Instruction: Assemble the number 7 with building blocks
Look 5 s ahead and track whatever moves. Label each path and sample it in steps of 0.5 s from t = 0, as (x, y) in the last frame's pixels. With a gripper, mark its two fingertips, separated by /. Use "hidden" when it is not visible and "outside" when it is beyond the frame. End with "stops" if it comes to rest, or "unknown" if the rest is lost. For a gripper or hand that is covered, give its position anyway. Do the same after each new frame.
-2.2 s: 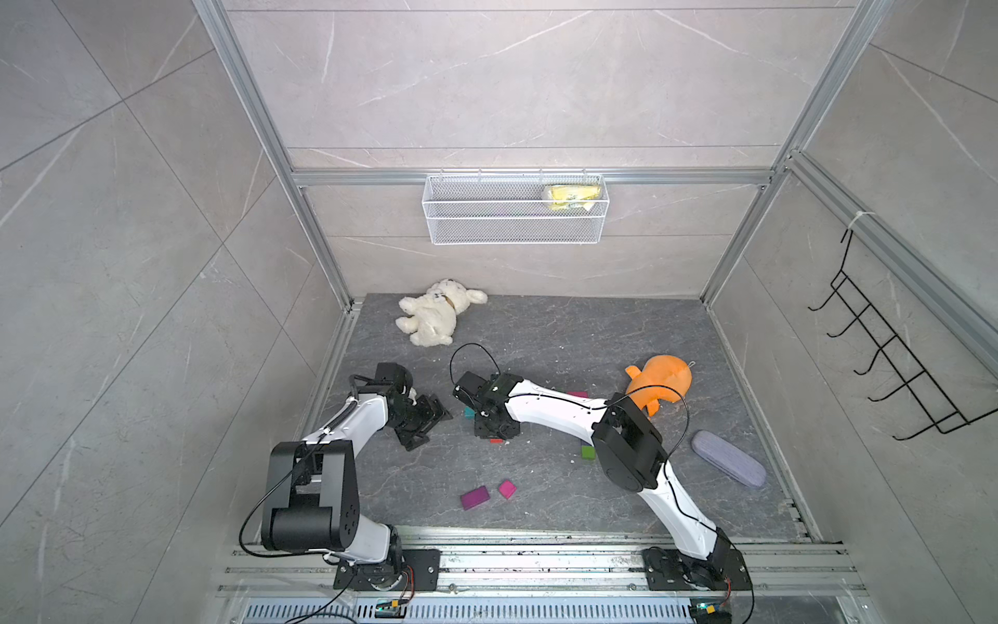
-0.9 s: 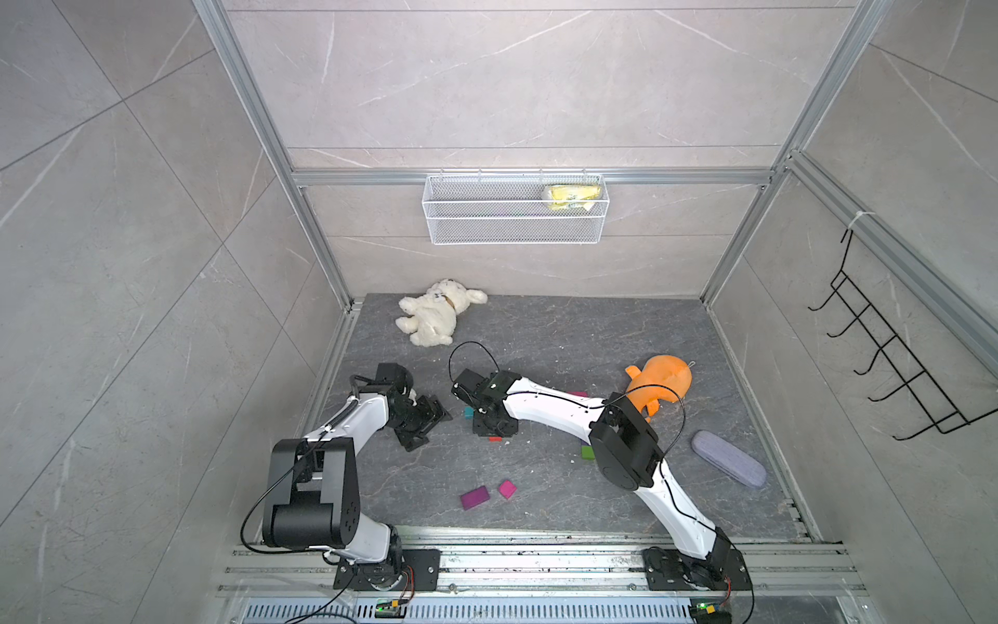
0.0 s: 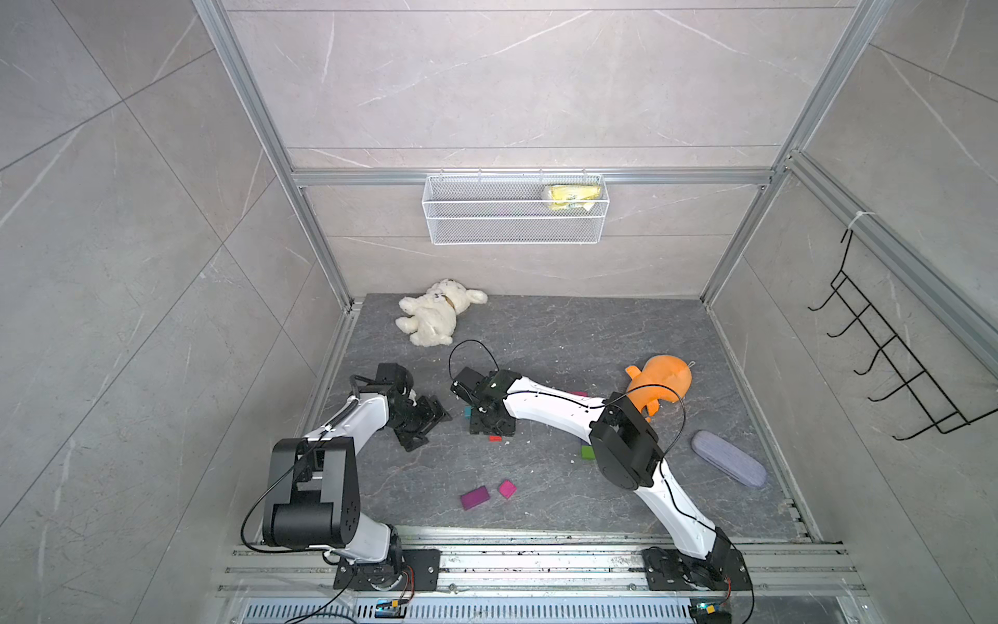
robot's left gripper: (428, 438)/(450, 418) (436, 424)/(449, 413) (449, 420)/(458, 412) (452, 417)/(459, 411) (456, 414)/(463, 408) (457, 413)/(464, 407) (458, 413)/(465, 407) (459, 412)/(466, 406) (443, 412)/(461, 398) (434, 428)/(456, 413) (434, 431)/(456, 415)
robot's right gripper: (480, 428)/(501, 429) (484, 409)/(503, 410) (502, 415)/(515, 417) (496, 411)/(510, 414) (495, 408)/(509, 413) (493, 407)/(508, 412) (490, 406)/(504, 411) (489, 406)/(503, 411) (491, 412)/(507, 416) (490, 422)/(505, 423) (489, 426)/(504, 427)

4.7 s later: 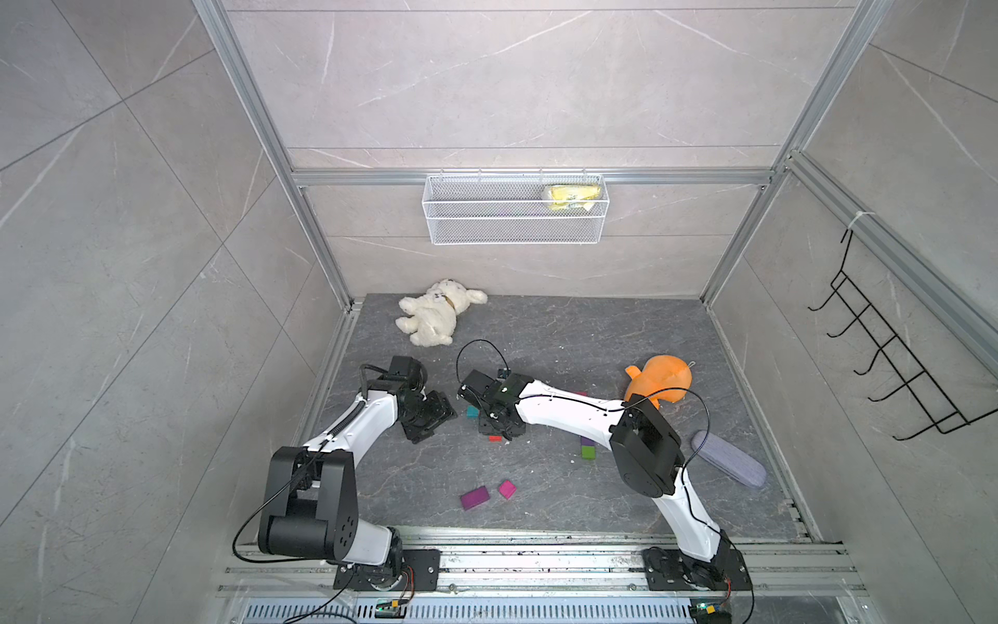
robot's left gripper: (434, 430)/(456, 415) (434, 431)/(456, 416) (434, 432)/(456, 416) (432, 433)/(458, 414) (430, 434)/(459, 414) (430, 434)/(460, 413) (426, 437)/(457, 416) (412, 439)/(441, 414) (413, 440)/(442, 416) (423, 433)/(449, 409) (424, 433)/(450, 408)
robot's right gripper: (492, 426)/(507, 427) (486, 426)/(501, 426) (487, 429)/(500, 429) (490, 430)/(501, 431) (490, 430)/(502, 430) (487, 429)/(506, 430) (475, 436)/(499, 433) (492, 443)/(519, 435) (484, 424)/(507, 420) stops

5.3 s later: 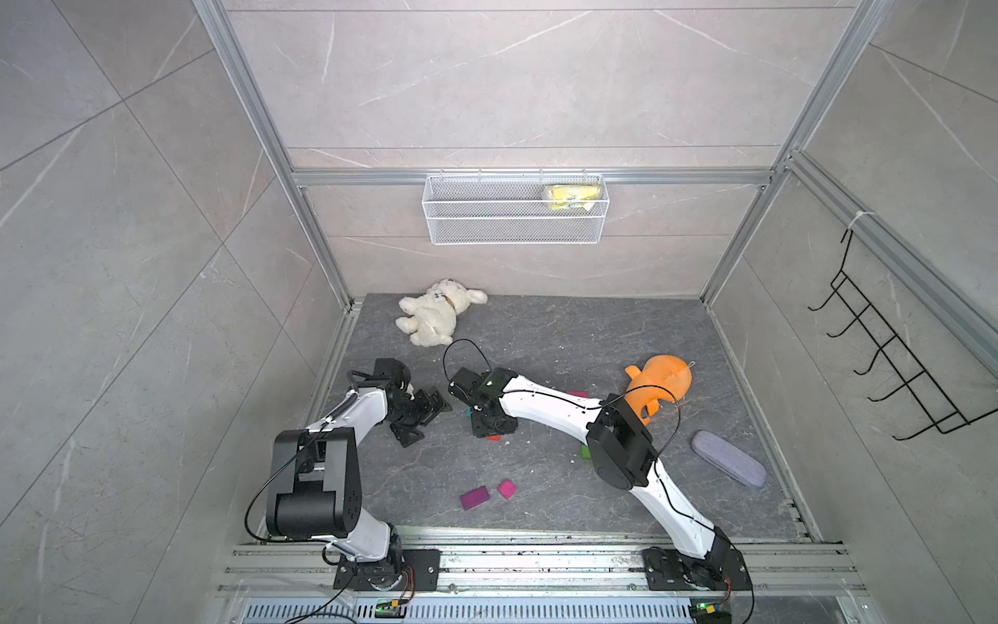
robot's right gripper: (486, 431)/(502, 428) (487, 429)/(502, 427) (488, 430)/(503, 428) (488, 429)/(503, 427) (488, 429)/(503, 426) (488, 428)/(503, 426) (479, 427)/(505, 422) (486, 450)/(511, 434) (477, 513)/(484, 481) (469, 518)/(471, 487) (473, 518)/(471, 489)

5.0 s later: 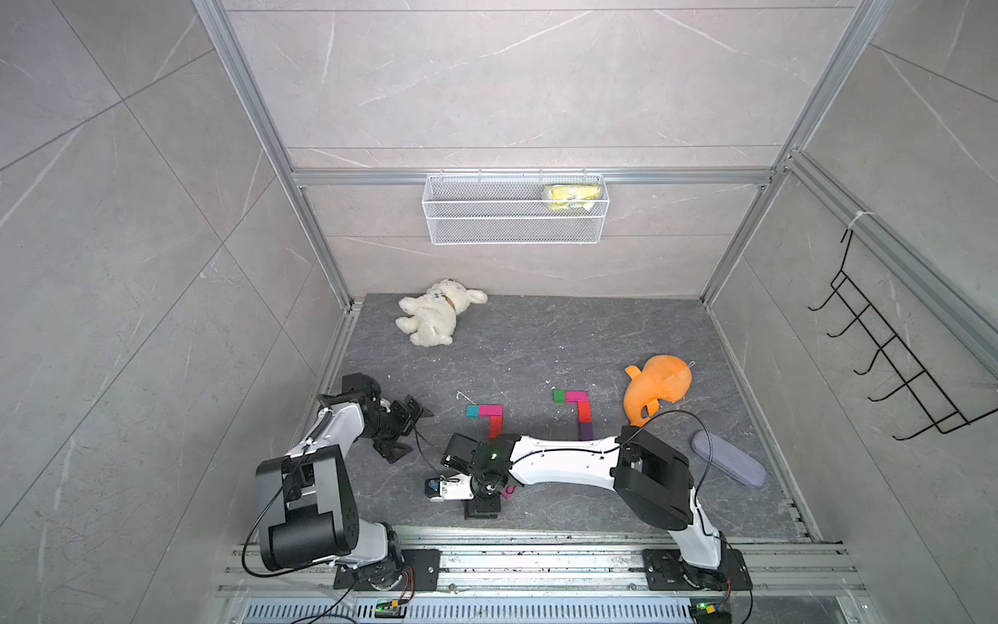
robot's right gripper: (473, 518)/(471, 489) (474, 505)/(473, 490) (474, 492)/(477, 481) (468, 466)/(478, 461) (482, 458)/(493, 457) (489, 458)/(500, 458) (485, 457)/(503, 457) (483, 448)/(502, 447) (485, 451)/(503, 448) stops

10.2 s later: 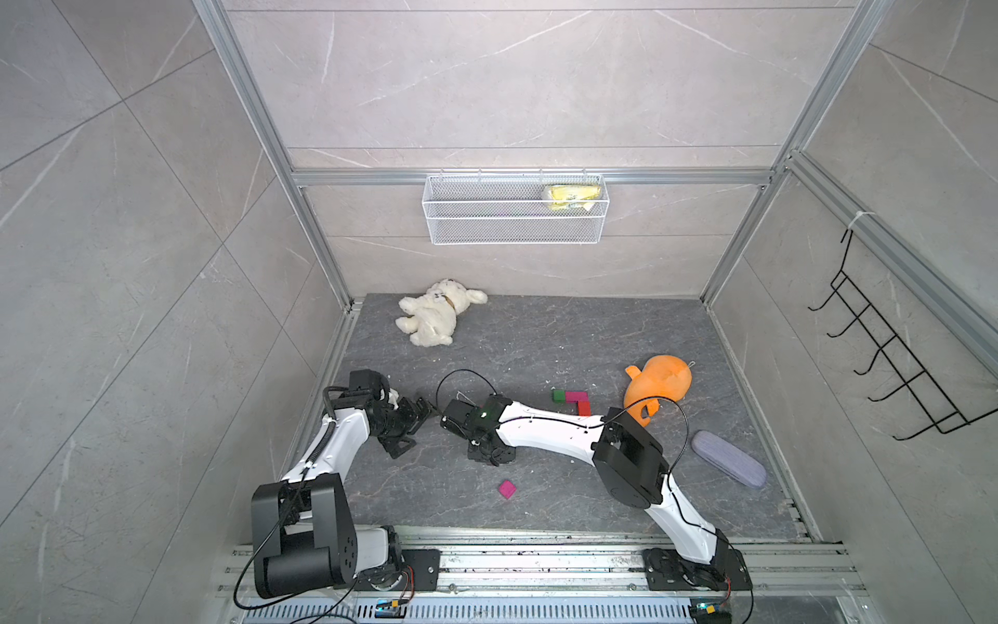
robot's right gripper: (488, 453)/(500, 454) (488, 453)/(500, 453) (488, 453)/(500, 453) (487, 452)/(499, 453) (486, 452)/(500, 453) (485, 450)/(502, 452) (487, 450)/(503, 450) (486, 448)/(504, 449) (465, 455)/(489, 447) (507, 485)/(527, 471) (501, 495)/(517, 479)

